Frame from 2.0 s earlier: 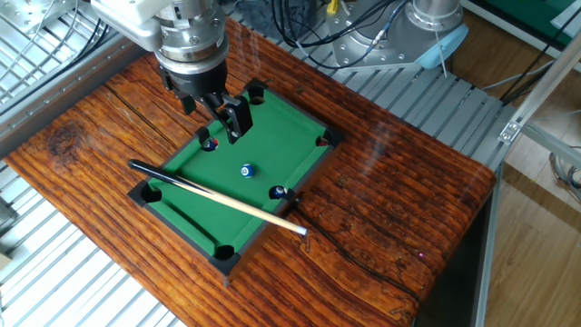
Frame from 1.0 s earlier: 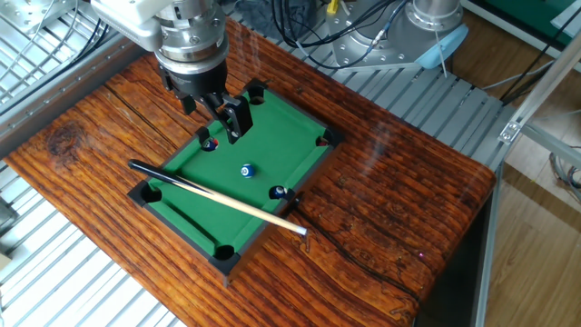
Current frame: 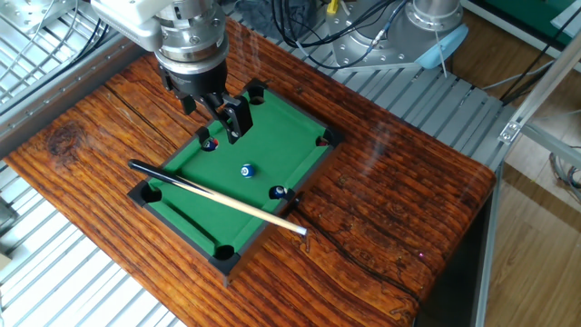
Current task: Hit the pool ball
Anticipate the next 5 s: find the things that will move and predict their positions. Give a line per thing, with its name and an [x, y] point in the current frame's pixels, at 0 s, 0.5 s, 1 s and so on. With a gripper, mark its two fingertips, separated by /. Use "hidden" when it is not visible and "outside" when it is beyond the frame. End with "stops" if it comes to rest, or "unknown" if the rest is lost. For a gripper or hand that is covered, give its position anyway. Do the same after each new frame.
gripper: [232, 134]/[193, 108] [232, 134]/[193, 108] [209, 127]/[209, 127] [202, 127]/[201, 127] [209, 131]/[209, 131] [197, 140]/[197, 139] [201, 149]/[201, 148] [210, 152]/[210, 152] [207, 148]/[206, 147] stops

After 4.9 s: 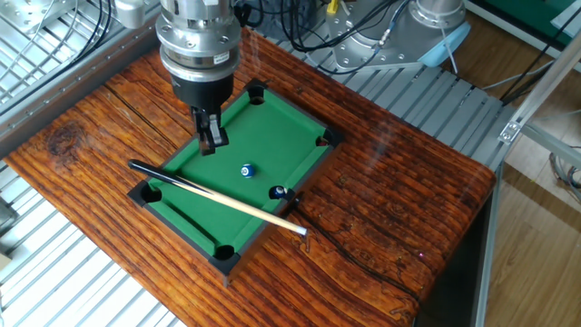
gripper: [206, 148]/[206, 147] [209, 145]/[209, 144] [207, 140]/[207, 139] [179, 126]/[178, 125] [161, 132]/[161, 132] [145, 148]/[145, 146] [134, 172]/[132, 154] [131, 180]/[128, 153] [133, 185]/[131, 156] [149, 182]/[146, 155] [162, 175]/[155, 149]

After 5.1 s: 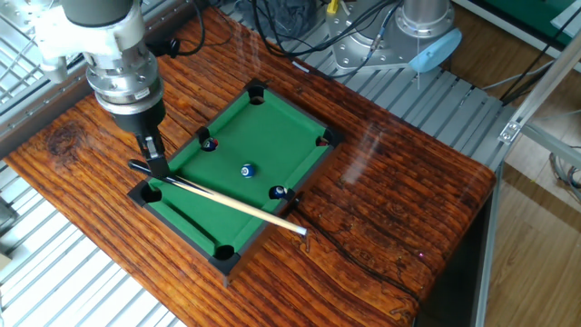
wooden pool cue with black handle: [217, 197] [217, 197] [217, 197] [217, 197] [217, 197] [217, 197] [217, 196] [215, 190] [213, 191] [213, 188] [214, 178]
gripper: [162, 175]/[154, 149] [151, 186]/[146, 159] [152, 185]/[145, 160] [155, 183]/[147, 158] [158, 186]/[150, 162] [162, 183]/[152, 159] [164, 180]/[153, 157] [171, 169]/[160, 147] [163, 171]/[152, 148] [161, 172]/[152, 149] [156, 179]/[148, 155]

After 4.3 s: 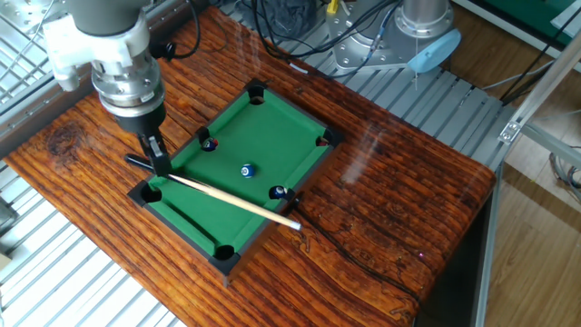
wooden pool cue with black handle: [212, 192] [213, 182] [214, 172] [215, 162] [214, 155] [212, 148] [213, 144] [216, 141] [218, 137] [211, 138] [193, 144]
miniature green pool table: [237, 175] [237, 175] [237, 175] [237, 175] [238, 176] [239, 177] [239, 177] [241, 175] [246, 169] stops
blue and white pool ball: [248, 171] [248, 168] [248, 165] [249, 163] [250, 165] [251, 167] [251, 167] [252, 166] [257, 160] stops
gripper: [162, 172]/[152, 149] [157, 177]/[149, 154] [155, 184]/[147, 161] [155, 186]/[149, 169] [155, 178]/[155, 178] [153, 164]/[153, 163] [157, 157]/[157, 156] [165, 151]/[165, 150] [164, 151]/[164, 150] [158, 157]/[158, 157] [134, 168]/[134, 168]

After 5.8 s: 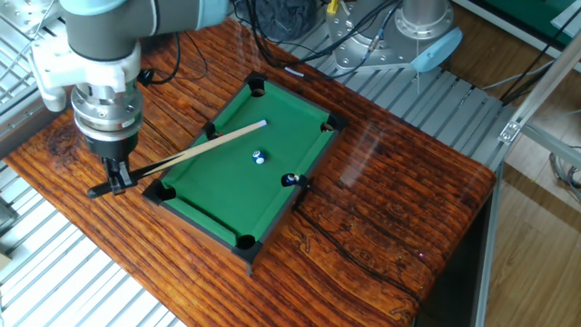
wooden pool cue with black handle: [177, 158] [177, 159] [179, 159] [179, 157] [175, 151] [153, 118] [132, 90] [129, 85] stops
gripper: [117, 187]/[117, 187] [119, 191]/[118, 189] [121, 193]/[118, 186] [122, 194]/[117, 183] [122, 195]/[115, 182] [122, 194]/[116, 183] [141, 172]/[133, 162] [153, 163]/[142, 152] [153, 151]/[136, 137] [150, 137]/[132, 125] [150, 128]/[130, 117]

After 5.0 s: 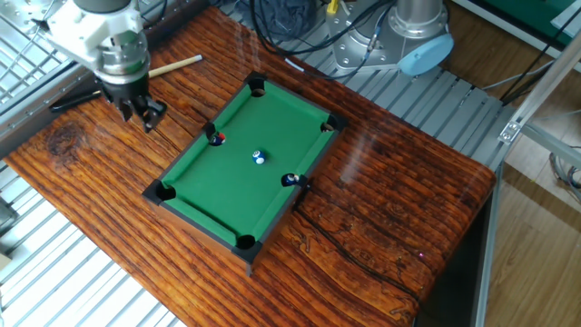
gripper: [150, 129]/[130, 118] [150, 121]/[130, 111] [154, 110]/[131, 100] [158, 105]/[133, 95] [165, 104]/[144, 93] [166, 105]/[151, 91] [161, 106]/[151, 90] [157, 102]/[149, 85] [156, 91]/[148, 75] [149, 84]/[138, 68] [141, 82]/[128, 66]

